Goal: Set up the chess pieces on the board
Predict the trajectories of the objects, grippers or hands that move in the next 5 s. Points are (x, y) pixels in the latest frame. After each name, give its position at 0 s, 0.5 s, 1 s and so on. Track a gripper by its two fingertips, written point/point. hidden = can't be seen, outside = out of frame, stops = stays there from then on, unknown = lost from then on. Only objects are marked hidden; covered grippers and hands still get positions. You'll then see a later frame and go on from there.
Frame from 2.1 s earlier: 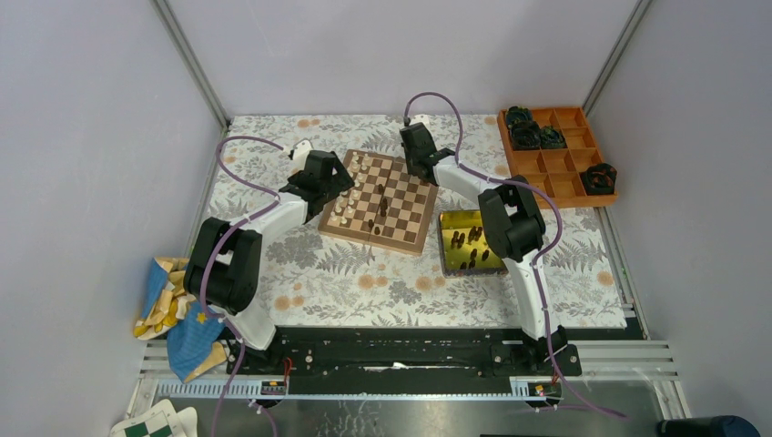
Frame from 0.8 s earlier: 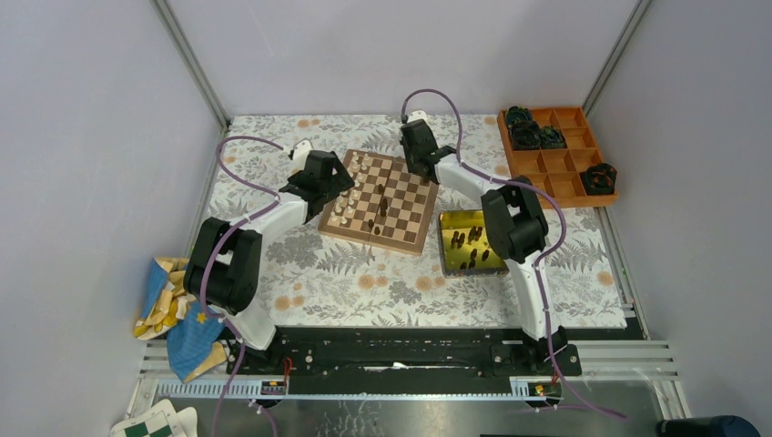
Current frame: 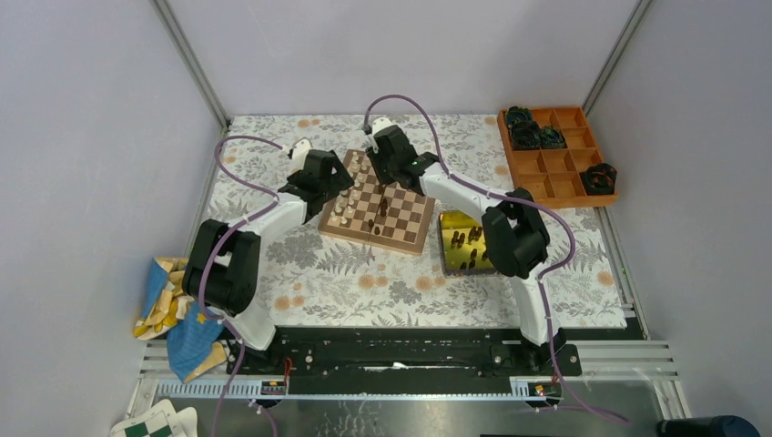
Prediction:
right gripper: (379, 181)/(390, 179) (375, 192)/(387, 189) (375, 193)/(387, 191) (374, 192)/(386, 190) (375, 193)/(386, 191) (377, 194)/(386, 192) (378, 194)/(386, 192) (386, 191)/(393, 189) (402, 186)/(409, 183) (405, 184)/(412, 181) (408, 183)/(415, 180)

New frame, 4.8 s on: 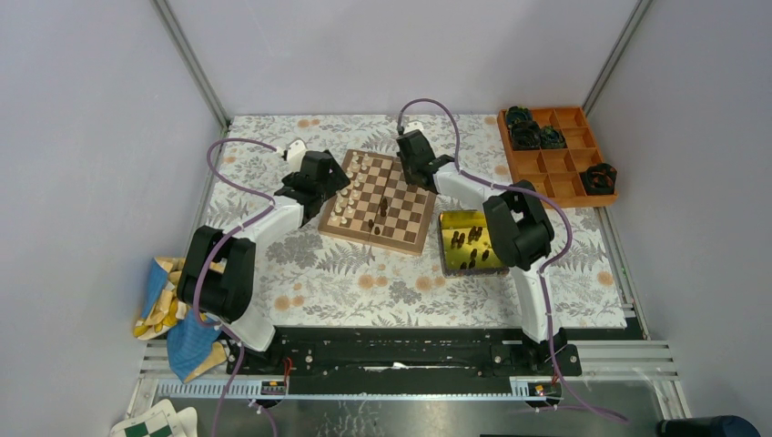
left gripper: (328, 151)/(350, 182) (328, 151)/(350, 182) (328, 151)/(350, 182) (328, 151)/(350, 182) (328, 151)/(350, 182) (328, 151)/(350, 182) (328, 151)/(350, 182) (326, 152)/(348, 183) (326, 159)/(356, 179) (329, 171)/(374, 172) (343, 177)/(386, 176)
right gripper: (408, 182)/(415, 180) (408, 183)/(416, 181) (409, 184)/(416, 182) (409, 185)/(416, 182) (408, 185)/(417, 182) (408, 185)/(417, 182) (406, 183)/(417, 180) (403, 182)/(414, 180) (415, 186)/(426, 185) (441, 192)/(450, 193) (447, 191)/(455, 194)

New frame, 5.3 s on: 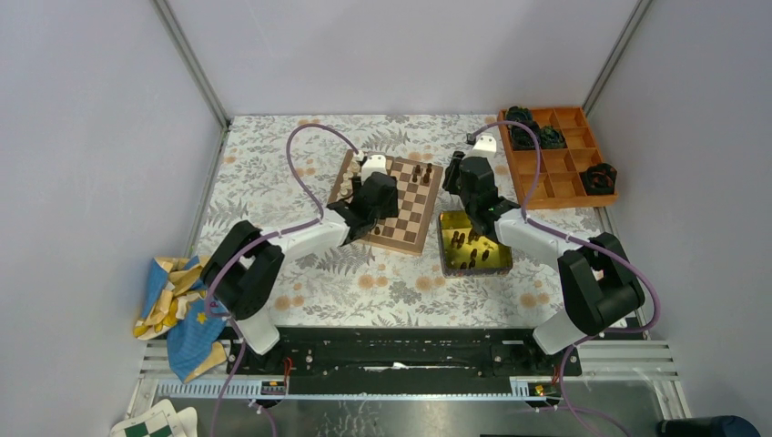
left gripper: (356, 180)/(393, 181) (367, 197)/(391, 201) (372, 200)/(389, 204) (375, 203)/(387, 205) (376, 203)/(386, 206) (376, 204)/(385, 206) (375, 201)/(383, 203) (372, 190)/(380, 193) (371, 178)/(380, 181) stops

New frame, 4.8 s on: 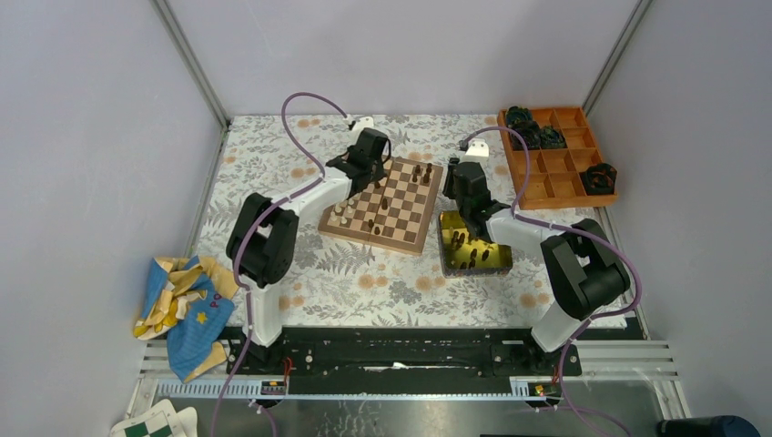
dark chess piece: hidden (388, 186) (402, 188) (415, 192) stops
left gripper: (373, 179)/(381, 181) (383, 181)/(392, 183) (397, 184)/(406, 186) (411, 187)/(420, 189) (417, 190)/(425, 193) (417, 191)/(426, 193) (417, 192)/(427, 195) (410, 187)/(426, 189) (392, 171)/(422, 172) (375, 154)/(418, 154) (364, 163)/(407, 162)
right gripper: (446, 194)/(455, 197) (449, 193)/(458, 195) (456, 190)/(465, 193) (463, 190)/(471, 193) stops

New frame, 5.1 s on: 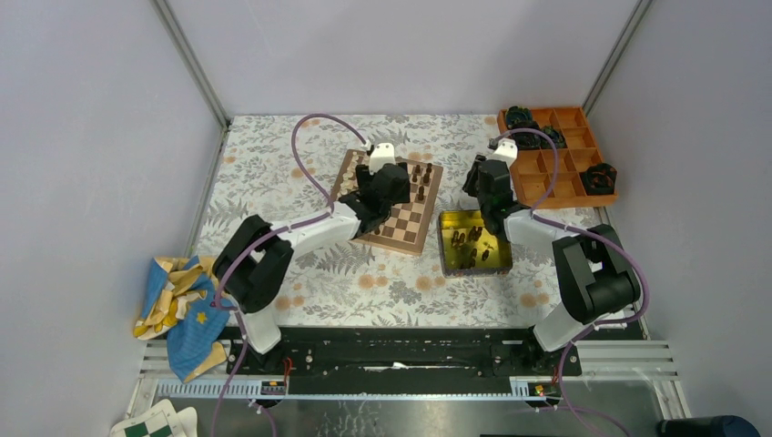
left gripper: (362, 167)/(404, 165) (368, 187)/(400, 192) (378, 197)/(391, 200) (380, 199)/(390, 201) (380, 199)/(390, 202) (380, 199)/(390, 202) (382, 198)/(391, 200) (384, 196)/(394, 198) (397, 189)/(406, 191) (410, 181)/(419, 184) (417, 179)/(426, 181)

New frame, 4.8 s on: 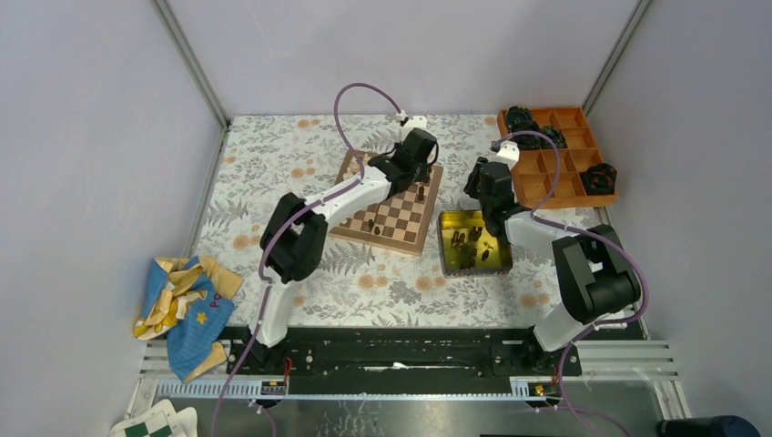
left gripper: (417, 177)/(426, 180) (417, 181)/(426, 183) (417, 184)/(426, 186) (417, 187)/(425, 190) (405, 193)/(414, 195) (403, 205)/(411, 208) (409, 218)/(418, 220) (413, 218)/(422, 221) (416, 215)/(425, 217) stops

